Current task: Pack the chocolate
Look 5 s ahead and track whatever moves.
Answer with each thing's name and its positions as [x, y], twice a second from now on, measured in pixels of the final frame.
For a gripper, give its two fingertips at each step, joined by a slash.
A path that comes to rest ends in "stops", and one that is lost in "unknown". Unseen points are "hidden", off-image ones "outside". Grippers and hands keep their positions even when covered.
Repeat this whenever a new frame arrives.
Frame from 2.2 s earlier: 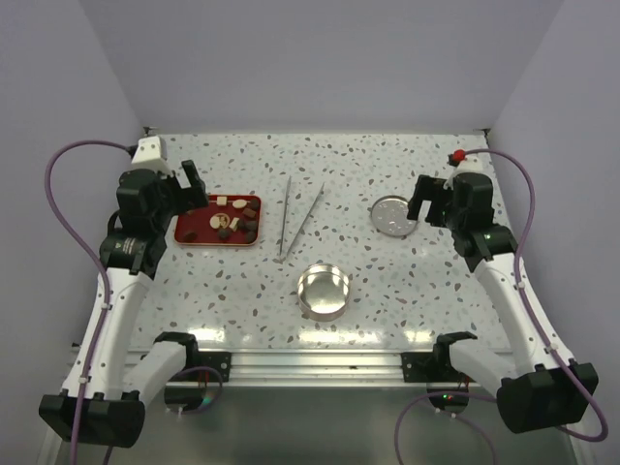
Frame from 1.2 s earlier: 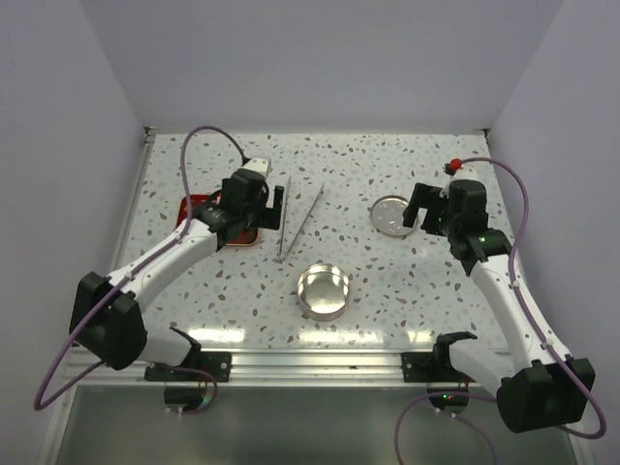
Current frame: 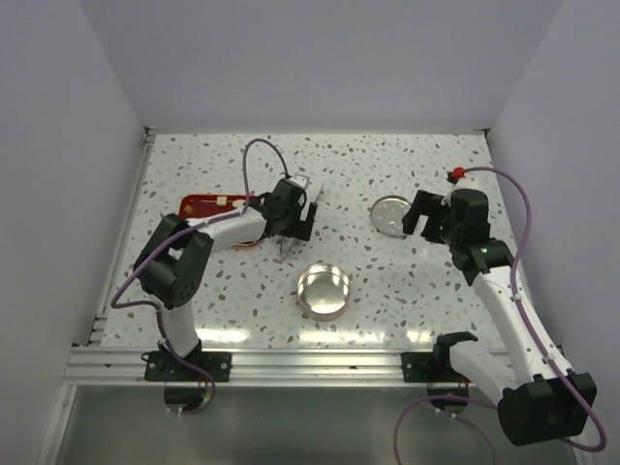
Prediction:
metal tongs: [294, 219] [294, 219] [294, 216] [290, 209] [271, 206] [235, 206] [210, 210] stops
robot's left gripper: [278, 226]/[307, 233] [277, 228]/[304, 235] [283, 228]/[299, 233] [277, 215]/[294, 220] [260, 210]/[278, 214] [219, 224]/[239, 224] [201, 232]/[221, 231] [204, 227]/[221, 226] stops
robot's right gripper: [404, 218]/[437, 225] [402, 222]/[435, 229] [403, 226]/[436, 232] [403, 227]/[436, 234] [401, 227]/[433, 234] [394, 224]/[425, 231] [392, 223]/[422, 230] [396, 221]/[427, 228] stops

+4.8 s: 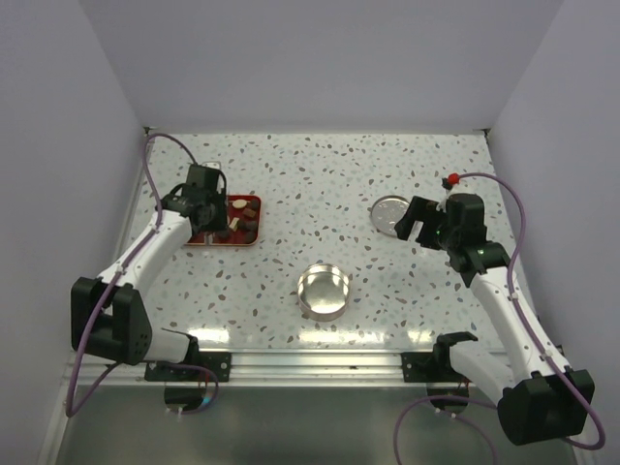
metal tongs: [214, 208] [215, 208] [216, 211] [214, 213] [230, 220] [261, 245] [281, 274] [289, 292] [290, 285] [292, 270] [266, 246]
square white chocolate: hidden hidden hidden hidden [246, 196] [288, 216] [312, 249] [321, 271] [322, 271] [327, 274] [329, 275]
robot's left gripper: [206, 225]/[221, 225] [210, 224]/[221, 224] [210, 226]/[220, 226] [210, 227]/[219, 227] [218, 224]/[226, 225] [249, 252]/[257, 254] [271, 286]/[279, 290] [276, 300]/[284, 305] [275, 299]/[285, 304] [276, 291]/[286, 296] [257, 255]/[269, 257]
robot's right gripper: [396, 226]/[427, 232] [396, 225]/[428, 232] [397, 226]/[428, 232] [397, 225]/[428, 232] [395, 223]/[426, 230] [391, 213]/[422, 220] stops

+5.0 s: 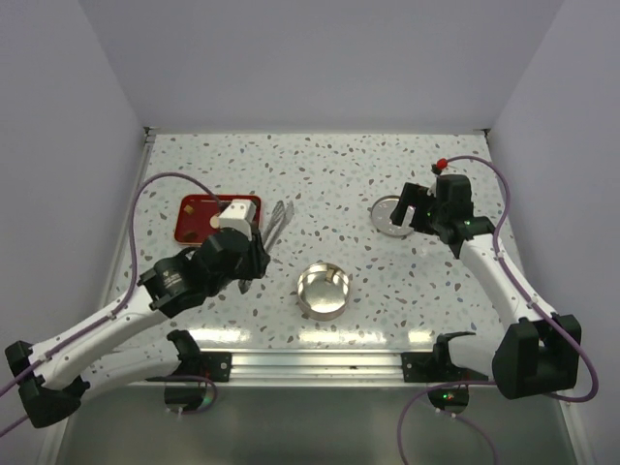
metal tongs: [265, 245] [206, 222] [210, 222] [209, 224] [207, 228] [208, 230] [217, 225] [251, 233] [294, 260] [306, 280] [303, 290]
oval white chocolate: [215, 222] [215, 222] hidden hidden hidden hidden hidden [272, 208] [324, 238] [338, 260] [334, 271]
robot's left gripper: [257, 255]/[268, 256] [199, 238]/[210, 235] [206, 239]/[219, 236] [202, 242]/[216, 239] [202, 248]/[216, 246] [205, 248]/[214, 247] [208, 232]/[217, 231] [248, 241]/[256, 242] [289, 268]/[296, 272] [295, 291]/[303, 296] [291, 297]/[301, 303]

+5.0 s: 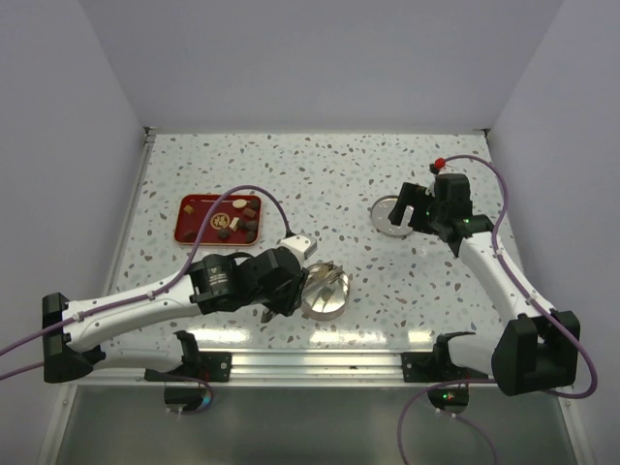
metal tongs: [303, 291] [301, 286] [270, 236] [213, 232] [215, 245] [216, 246] [217, 245] [221, 245] [236, 252] [257, 267] [278, 281]
oval white chocolate: [333, 272] [328, 287] stops
dark chocolate piece: [224, 233] [224, 233] hidden [224, 233] hidden hidden hidden hidden [248, 227] [270, 248] [292, 269]
robot's left gripper: [290, 297]/[300, 303] [290, 296]/[300, 302] [258, 243]/[269, 245] [208, 250]/[220, 249] [208, 261]/[222, 260] [207, 262]/[223, 261] [211, 261]/[224, 260] [213, 260]/[223, 259] [234, 263]/[244, 264] [274, 291]/[284, 295] [283, 303]/[294, 308]

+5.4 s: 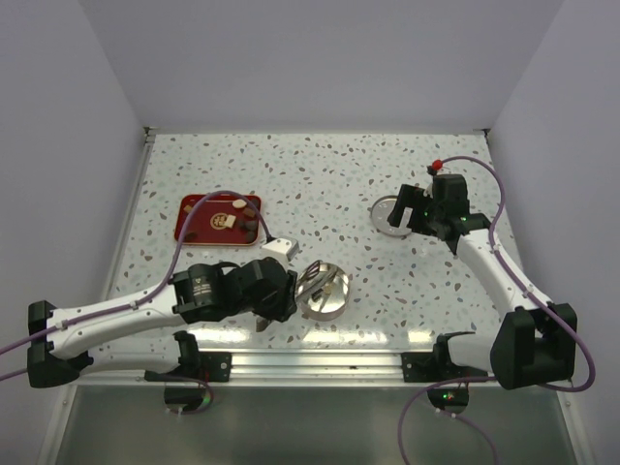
metal tongs: [295, 294] [279, 258] [228, 226] [218, 233] [218, 233] [218, 235] [219, 236] [222, 233] [230, 234] [282, 278] [296, 292]
rectangular white chocolate: [230, 221] [230, 221] hidden [230, 221] [230, 221] [230, 221] [229, 220] [232, 215] [243, 205] [308, 254] [324, 271]
robot's left gripper: [282, 302]/[296, 308] [275, 275]/[288, 278] [209, 235]/[222, 233] [208, 249]/[223, 248] [213, 248]/[227, 247] [210, 249]/[225, 247] [213, 250]/[226, 248] [218, 242]/[227, 241] [222, 244]/[230, 244] [271, 283]/[279, 285] [285, 304]/[295, 307]

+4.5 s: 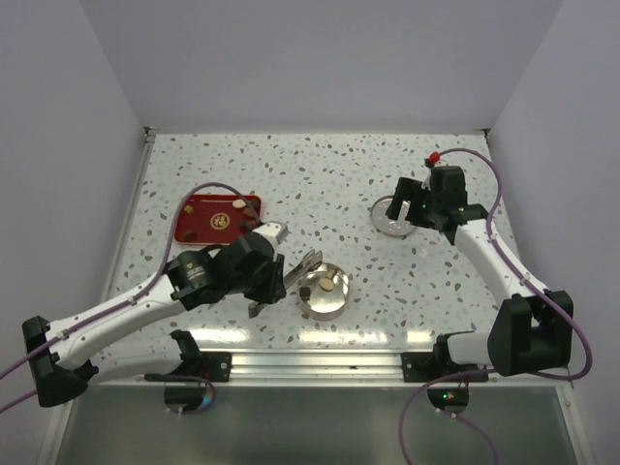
metal tongs: [287, 282] [297, 292] [295, 288] [250, 246] [231, 231] [230, 237] [231, 238] [231, 239] [232, 234] [246, 244] [272, 260]
rectangular white chocolate: [314, 259] [324, 272] [331, 293] stops
dark chocolate piece: [242, 225] [242, 225] [242, 225] hidden [242, 225] [242, 225] [241, 224] [239, 223] hidden [264, 216] [304, 234]
robot's left gripper: [276, 290]/[284, 292] [285, 303]/[296, 307] [283, 296]/[295, 300] [247, 257]/[260, 257] [221, 241]/[234, 239] [225, 250]/[237, 249] [226, 252]/[238, 250] [228, 252]/[236, 250] [224, 243]/[232, 243] [245, 257]/[253, 258] [266, 272]/[273, 275]

